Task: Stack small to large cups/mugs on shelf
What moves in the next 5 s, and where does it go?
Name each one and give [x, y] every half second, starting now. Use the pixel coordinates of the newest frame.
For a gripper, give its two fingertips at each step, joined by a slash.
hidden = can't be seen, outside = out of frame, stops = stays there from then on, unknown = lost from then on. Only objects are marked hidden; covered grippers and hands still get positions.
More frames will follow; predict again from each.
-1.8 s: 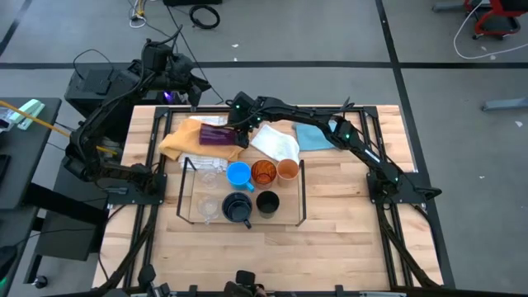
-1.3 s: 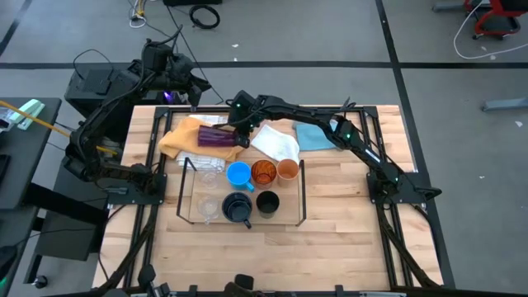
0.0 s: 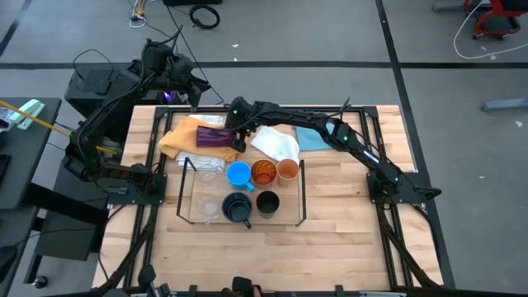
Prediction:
purple translucent tumbler: [215, 138] [216, 136] [217, 134] [222, 128] [232, 114] [248, 85] [261, 54] [263, 38] [305, 17] [334, 5] [404, 0]
robot's left gripper: [208, 83]/[211, 87] [209, 85]/[212, 89] [209, 86]/[212, 89] [209, 85]/[211, 89] [209, 85]/[211, 89] [210, 83]/[212, 87] [210, 83]/[212, 87] [207, 81]/[210, 84] [208, 77]/[210, 81] [217, 75]/[219, 78] [218, 76]/[220, 79]
robot's right gripper: [228, 147]/[232, 132] [227, 147]/[231, 133] [229, 143]/[232, 132] [232, 136]/[235, 124] [245, 125]/[248, 111] [271, 99]/[277, 85] [267, 73]/[276, 62] [268, 63]/[277, 51] [327, 34]/[336, 20] [344, 27]/[353, 11] [412, 24]/[422, 4]

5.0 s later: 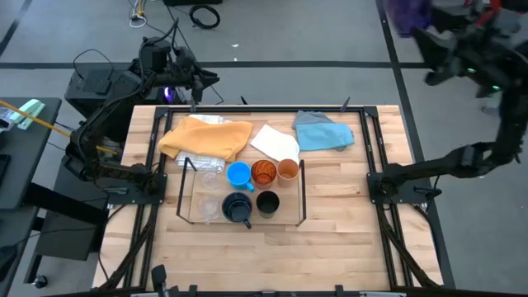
purple translucent tumbler: [404, 0] [468, 10] [441, 40] [369, 63] [356, 76] [339, 90] [330, 99] [324, 106] [317, 115] [310, 123] [307, 125]
robot's left gripper: [218, 76]/[220, 79] [218, 73]/[220, 77] [218, 73]/[220, 76] [218, 73]/[220, 76] [218, 73]/[220, 77] [218, 74]/[220, 77] [250, 73]/[250, 76] [286, 82]/[286, 83] [283, 102]/[285, 103] [273, 107]/[275, 105] [277, 110]/[279, 110]
robot's right gripper: [412, 24]/[422, 4] [468, 41]/[481, 17] [431, 78]/[437, 62] [370, 92]/[366, 82] [356, 104]/[353, 93] [345, 116]/[342, 105] [342, 121]/[338, 110] [337, 130]/[332, 120] [332, 138]/[326, 127] [327, 142]/[321, 132] [324, 144]/[318, 134]

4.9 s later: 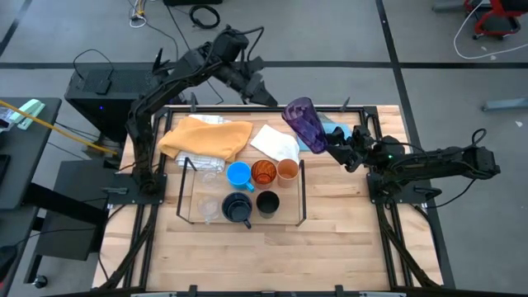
purple translucent tumbler: [307, 125] [307, 126] [305, 127] [304, 125] [297, 123] [287, 145] [278, 174] [276, 178] [278, 180] [281, 187] [282, 189]
robot's left gripper: [275, 108]/[278, 107] [287, 122]/[290, 121] [293, 126]/[294, 125] [292, 118]/[292, 118] [287, 115]/[287, 115] [280, 135]/[280, 135] [275, 159]/[275, 159] [273, 164]/[273, 164] [274, 169]/[274, 170] [278, 173]/[278, 173] [278, 177]/[278, 178]
robot's right gripper: [324, 144]/[318, 134] [324, 144]/[318, 135] [324, 143]/[319, 133] [326, 145]/[319, 138] [315, 168]/[310, 164] [322, 158]/[318, 155] [322, 158]/[319, 155] [322, 156]/[319, 155] stops

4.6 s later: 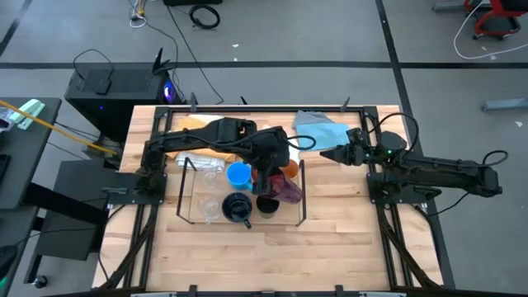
black cup: [267, 204] [265, 205] [263, 206] [262, 206] [262, 206] [262, 206] [261, 208] stops
robot's left gripper: [279, 173]/[279, 174] [278, 177]/[278, 178] [279, 176]/[279, 177] [282, 178]/[282, 178] [283, 178]/[283, 179] [287, 180]/[287, 181] stops

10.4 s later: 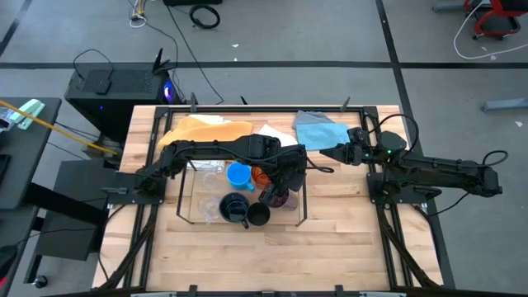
robot's left gripper: [293, 186]/[288, 195] [294, 185]/[288, 196] [296, 184]/[289, 196] [295, 184]/[289, 196] [300, 183]/[293, 195] [297, 181]/[290, 194] [298, 180]/[291, 193] [307, 167]/[303, 181] [290, 195]/[289, 199] [273, 218]/[273, 219] [264, 233]/[264, 233]

